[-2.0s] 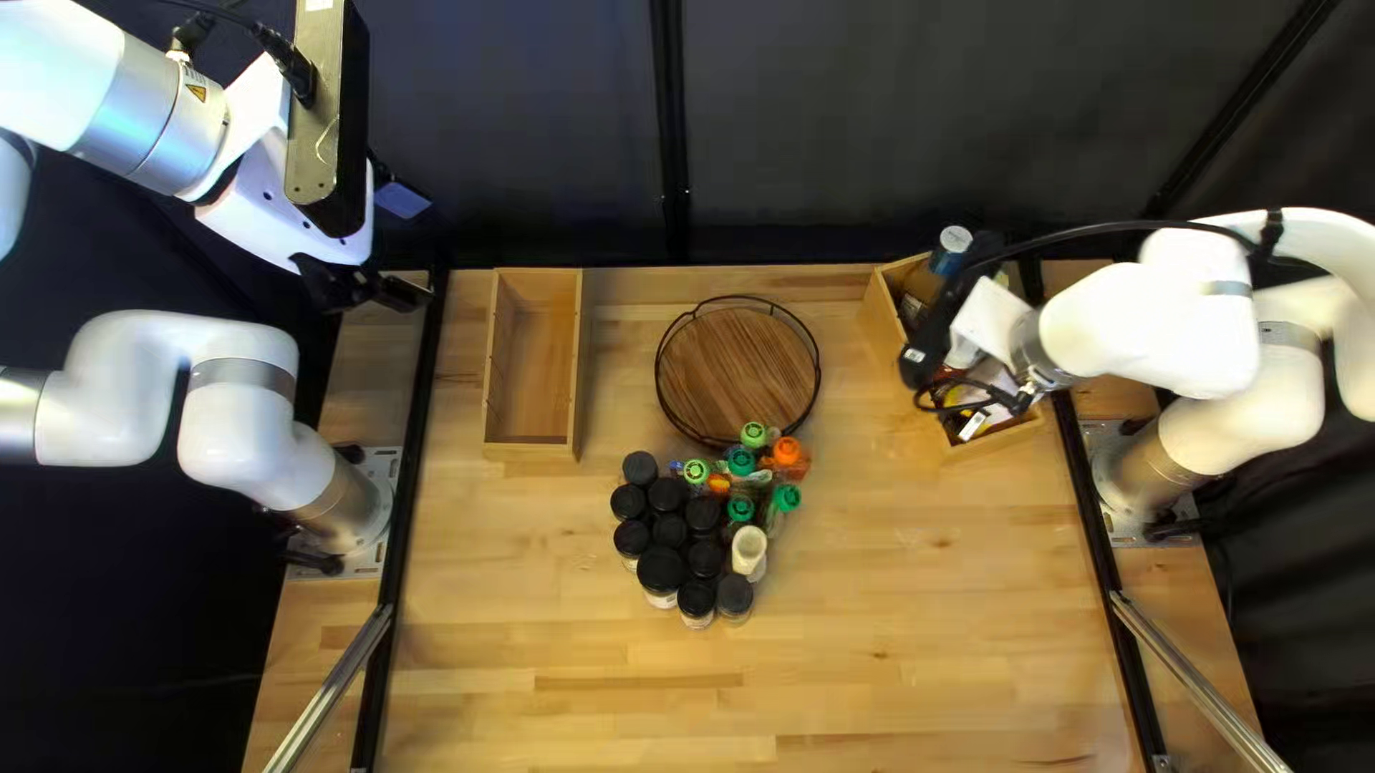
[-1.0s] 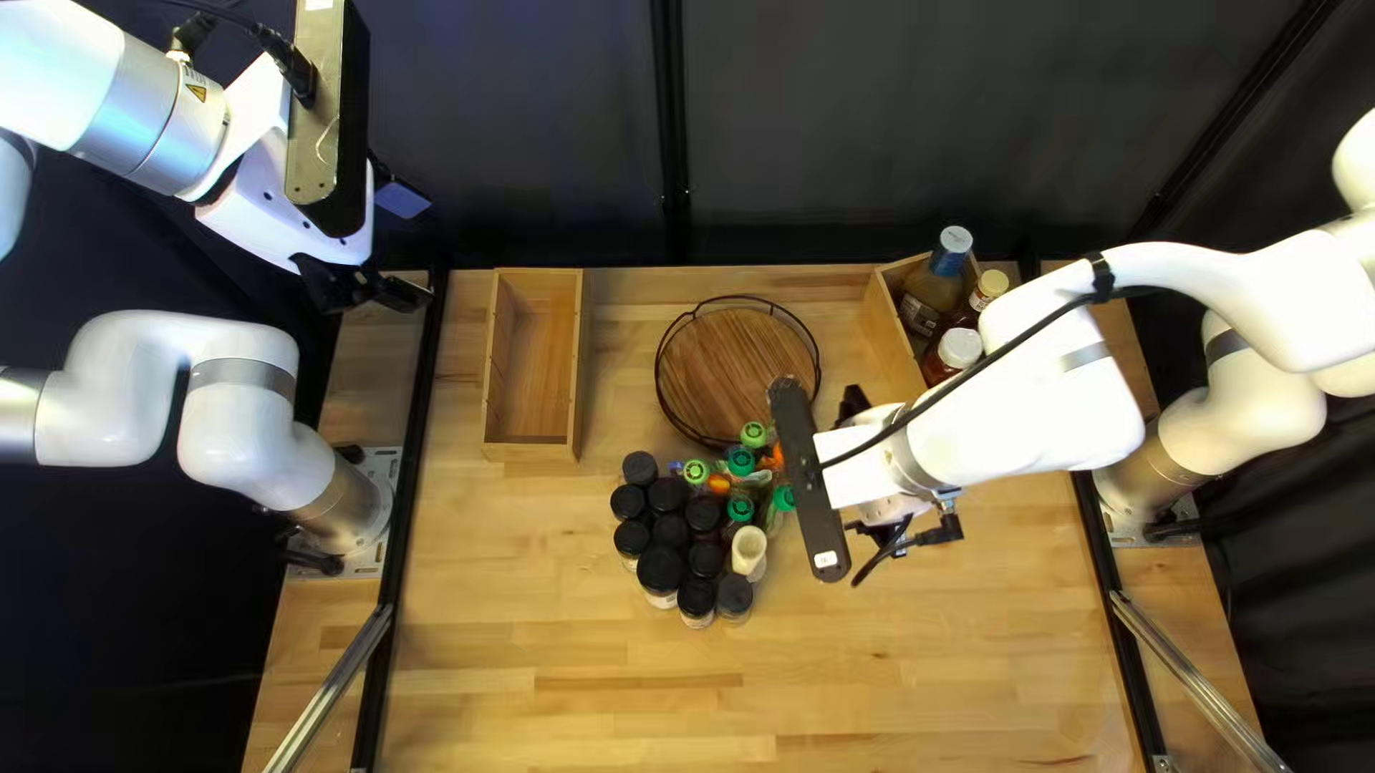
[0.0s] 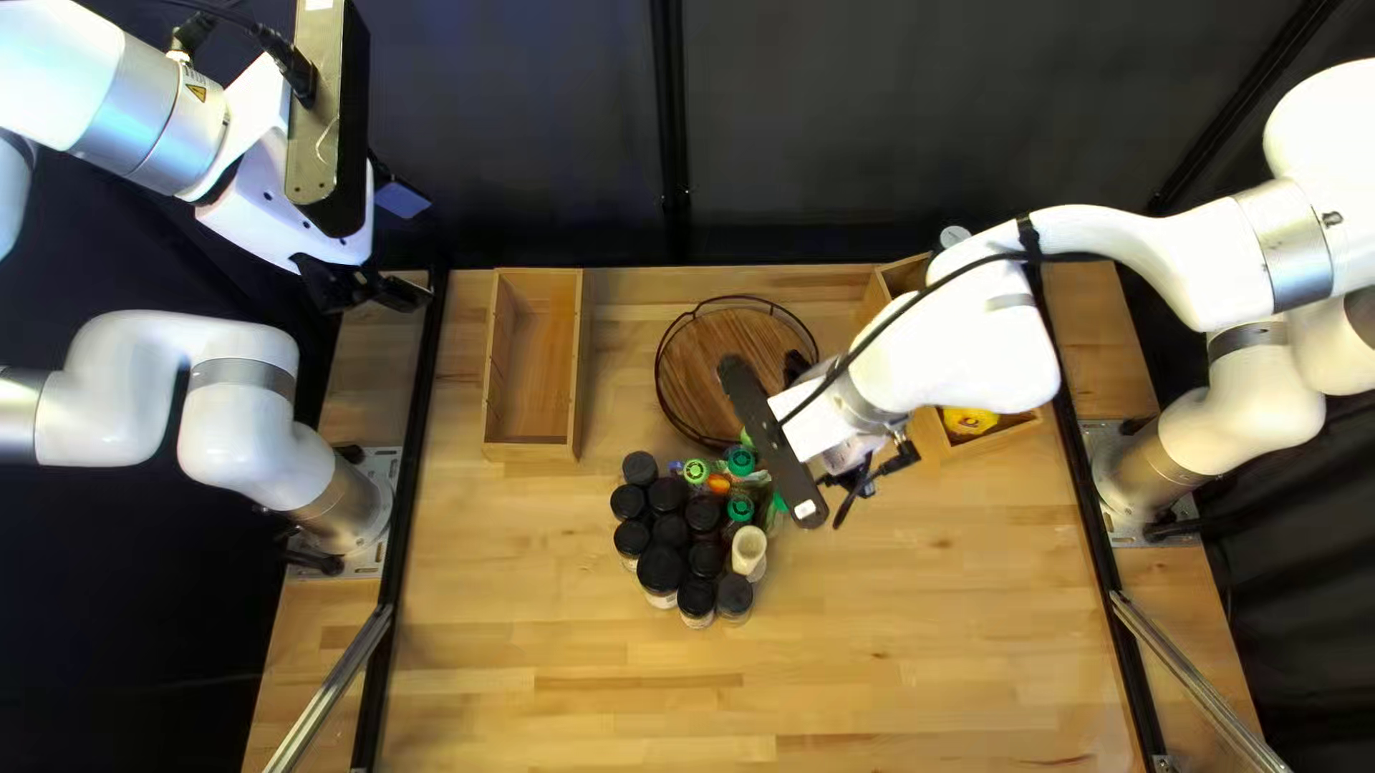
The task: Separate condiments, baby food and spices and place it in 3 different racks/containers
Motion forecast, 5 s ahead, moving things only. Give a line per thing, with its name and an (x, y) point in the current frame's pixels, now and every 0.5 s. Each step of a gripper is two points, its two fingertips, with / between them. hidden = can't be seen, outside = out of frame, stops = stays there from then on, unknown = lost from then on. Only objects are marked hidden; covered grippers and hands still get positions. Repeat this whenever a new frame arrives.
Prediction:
left gripper: (412, 307)/(427, 292) (412, 307)/(427, 292) (412, 307)/(427, 292) (412, 307)/(427, 292) (412, 307)/(427, 292) (412, 307)/(427, 292) (436, 314)/(452, 299) (521, 349)/(536, 334) (618, 407)/(624, 390) (690, 437)/(680, 407) (762, 468)/(735, 424)
right gripper: (816, 447)/(788, 376) (824, 482)/(802, 418) (883, 464)/(865, 413) (984, 402)/(968, 372) (1068, 350)/(1055, 337) stops

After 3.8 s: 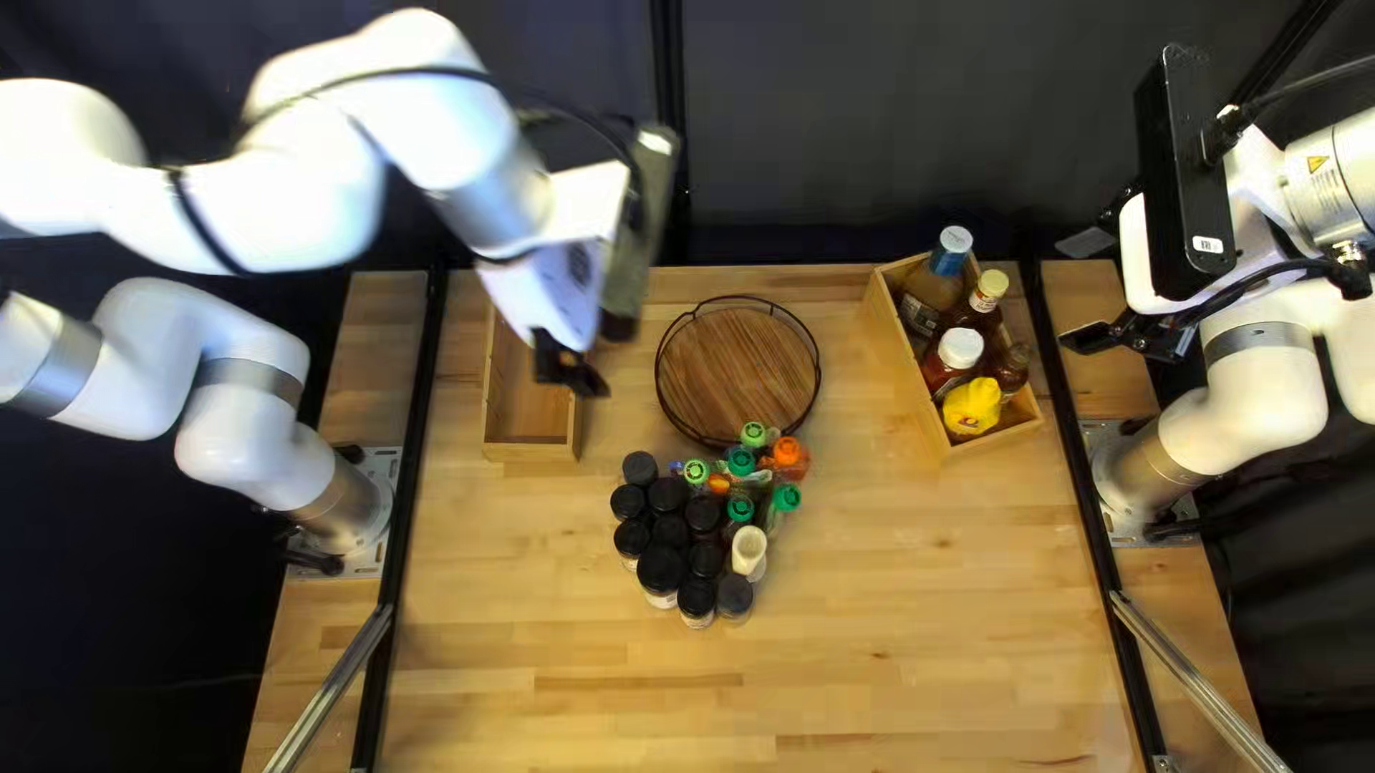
orange-capped baby food pouch: (782, 466) (782, 466) (782, 466) (782, 466) (781, 466) (780, 466) (769, 442) (707, 365) (600, 296) (542, 278) (545, 292)
left gripper: (595, 397)/(606, 384) (667, 428)/(662, 401) (739, 458)/(718, 418) (811, 488)/(773, 435) (810, 483)/(778, 439) (806, 475)/(780, 442) (794, 441)/(771, 417) (730, 352)/(704, 331) (617, 282)/(593, 263) (560, 259)/(531, 243) (570, 276)/(527, 255)

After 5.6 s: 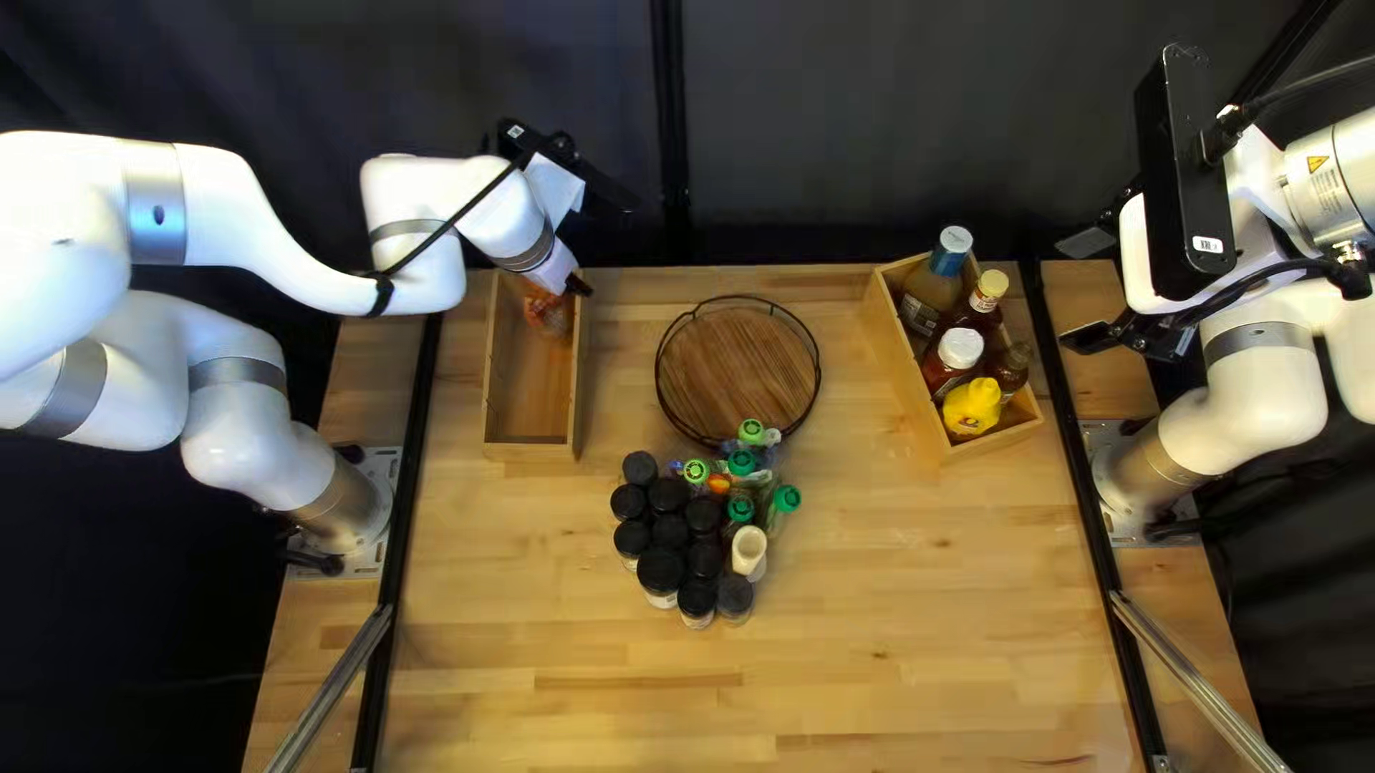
white pouch with light green cap: (698, 485) (698, 485) (698, 485) (698, 485) hidden hidden (690, 470) (648, 382) (565, 333) (540, 370) (511, 361)
left gripper: (582, 296)/(522, 271) (613, 388)/(597, 362) (631, 467)/(651, 435) (645, 512)/(675, 463) (675, 519)/(696, 463) (686, 500)/(700, 464) (670, 477)/(685, 449) (622, 378)/(639, 348) (539, 335)/(554, 305) (550, 382)/(536, 352) (529, 361)/(507, 337)

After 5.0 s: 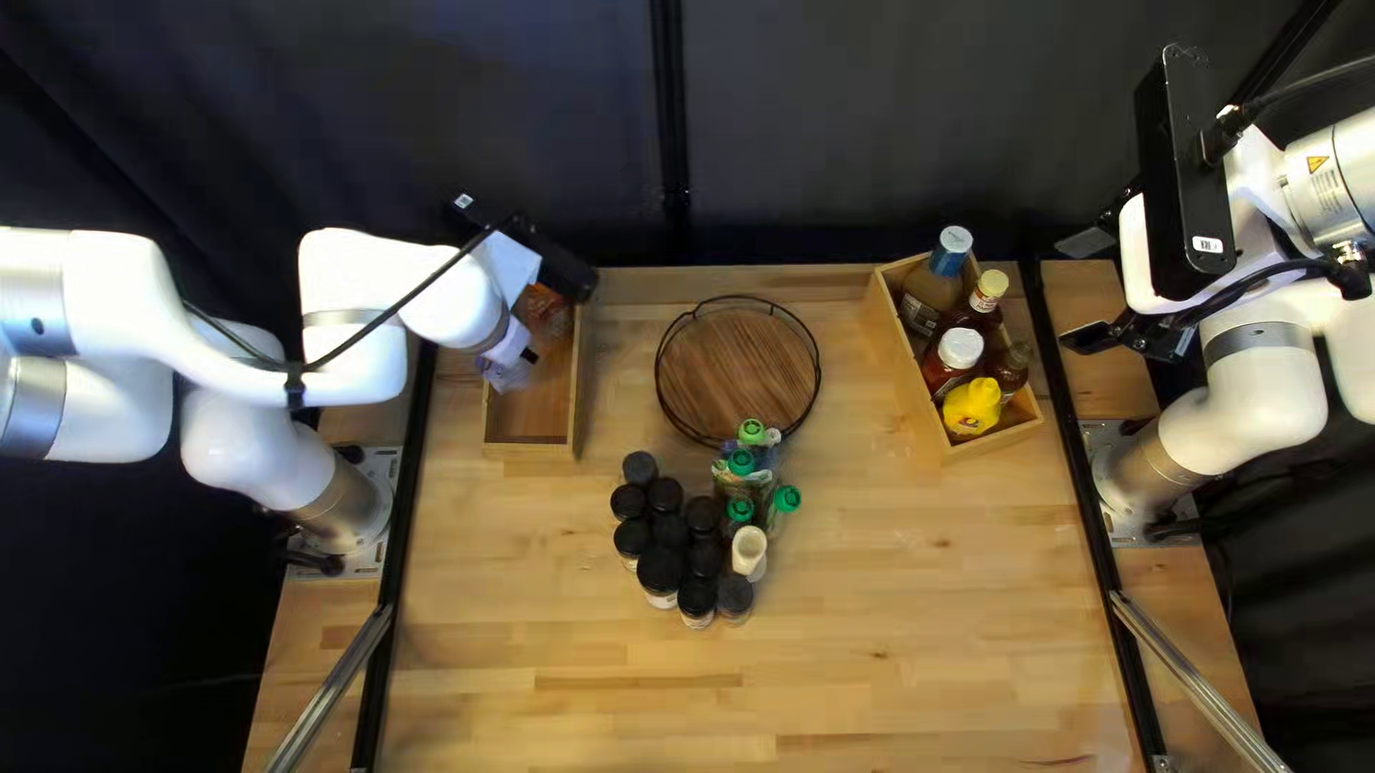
white pouch with light green cap: (511, 361) (516, 349) (520, 338) (524, 329) hidden (524, 324) hidden hidden hidden hidden (524, 324)
olive pouch with dark green cap: (741, 481) (741, 481) (741, 481) (741, 481) (741, 481) (741, 481) (741, 480) (738, 477) (736, 474) (690, 439) (613, 385)
left gripper: (529, 361)/(507, 337) (555, 361)/(527, 337) (581, 361)/(547, 337) (610, 384)/(581, 358) (656, 489)/(667, 450) (709, 519)/(734, 466) (714, 498)/(743, 450) (715, 485)/(739, 447) (717, 471)/(736, 444) (669, 432)/(686, 408) (590, 377)/(607, 353)

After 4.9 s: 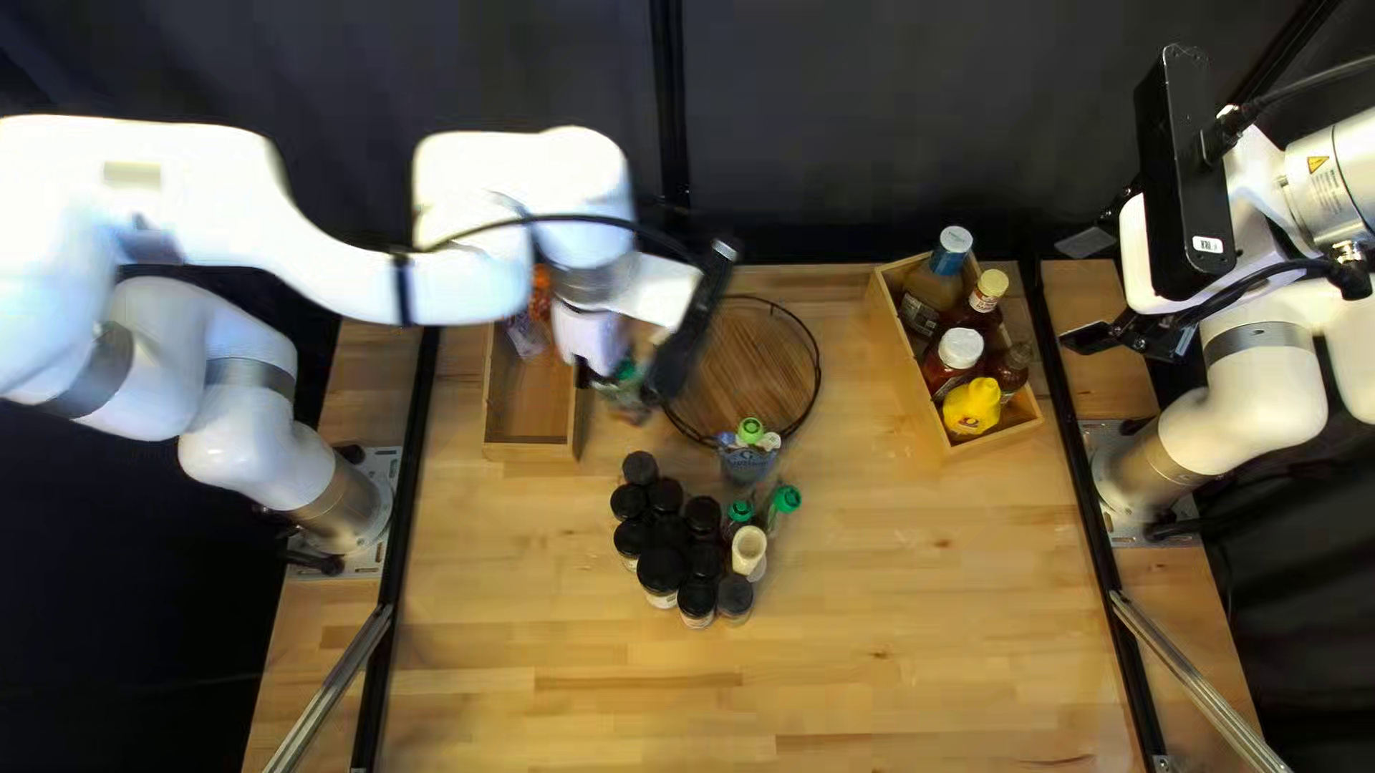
olive pouch with dark green cap: (621, 391) (574, 357) (532, 327) (543, 334) stops
blue pouch with light green cap: (750, 455) (750, 455) (750, 455) (750, 455) (750, 455) (750, 455) (750, 455) (750, 455) (747, 454) (731, 445) (627, 413)
left gripper: (597, 382)/(614, 359) (555, 352)/(569, 326) (517, 324)/(528, 296) (536, 338)/(535, 297) (567, 373)/(563, 326) (632, 422)/(641, 379) (687, 450)/(703, 408) (716, 456)/(729, 416) (739, 458)/(750, 422) (725, 439)/(735, 413) (609, 408)/(620, 383)

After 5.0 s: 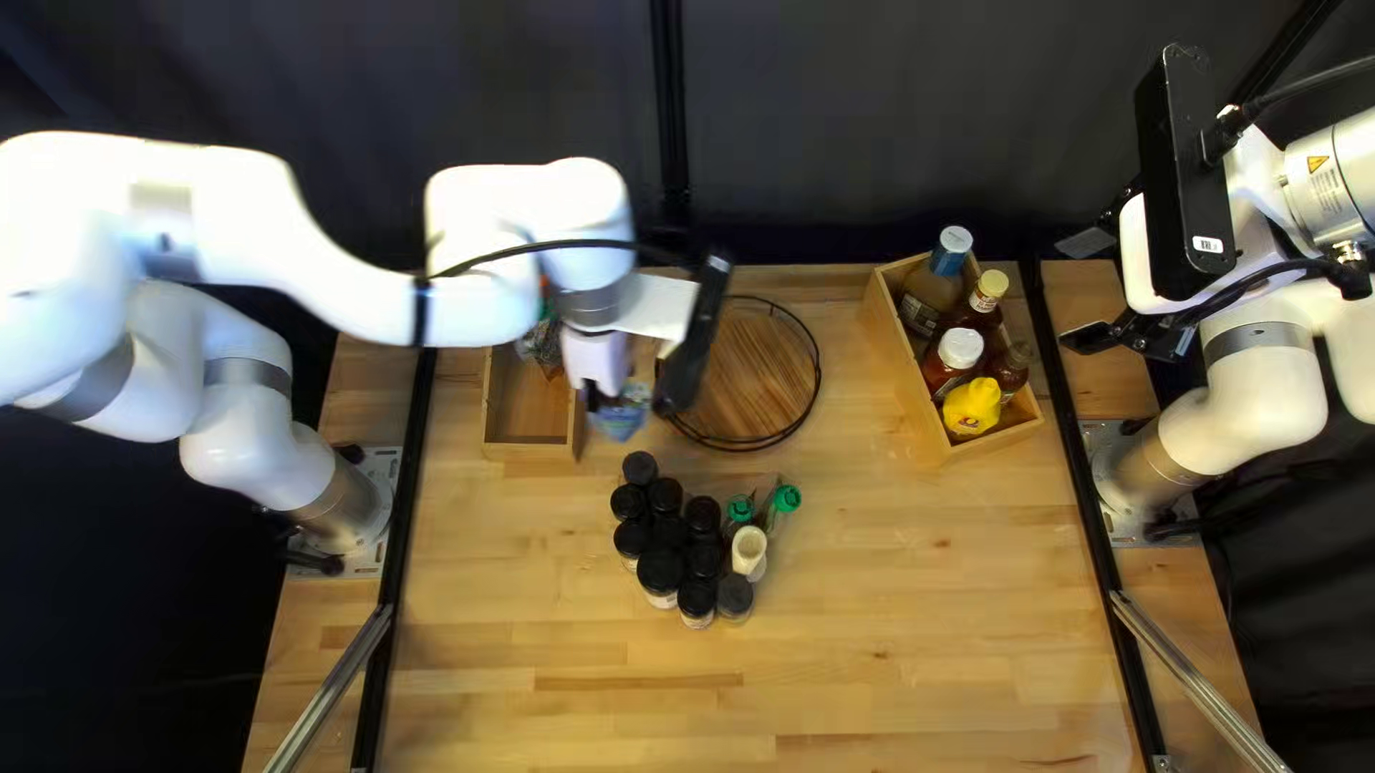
blue pouch with light green cap: (619, 410) (542, 379) (516, 369) (509, 369) (516, 363) (516, 359) hidden hidden hidden (516, 359) (516, 359)
green pouch with dark green cap: (778, 511) (778, 511) (778, 511) (778, 511) (778, 511) (778, 511) (778, 511) (778, 511) (778, 511) (771, 499) (745, 457)
left gripper: (599, 406)/(610, 380) (539, 381)/(534, 353) (524, 367)/(507, 344) (523, 365)/(502, 341) (537, 356)/(496, 324) (574, 397)/(545, 363) (640, 455)/(640, 415) (699, 501)/(720, 457) (741, 518)/(758, 472) (764, 517)/(779, 471) (737, 468)/(753, 430)

